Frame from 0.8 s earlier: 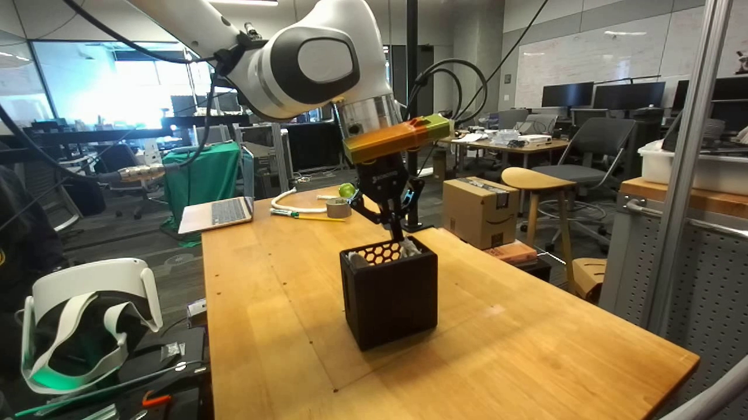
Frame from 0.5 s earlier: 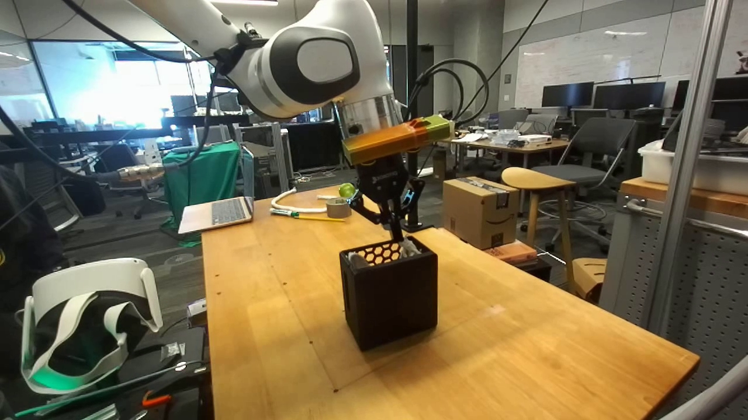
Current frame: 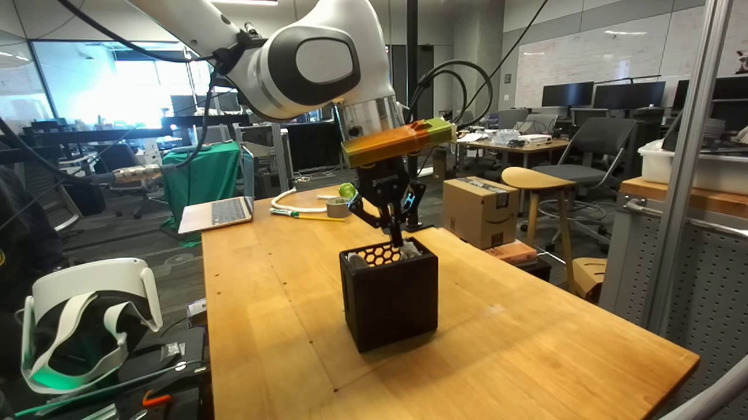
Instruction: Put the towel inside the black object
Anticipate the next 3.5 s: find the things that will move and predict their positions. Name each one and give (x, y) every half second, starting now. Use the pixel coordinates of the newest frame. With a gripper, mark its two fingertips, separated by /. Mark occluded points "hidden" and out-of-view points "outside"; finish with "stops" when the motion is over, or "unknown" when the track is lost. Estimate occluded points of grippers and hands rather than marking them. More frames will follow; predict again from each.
grey towel: (388, 276) (388, 282) (388, 288) hidden hidden hidden hidden (400, 291)
gripper: (399, 246)/(397, 247) (391, 273)/(388, 274) (383, 283)/(380, 284) (384, 299)/(382, 299) (386, 301)/(382, 301) (410, 281)/(380, 285) (425, 214)/(371, 232) (423, 186)/(371, 209)

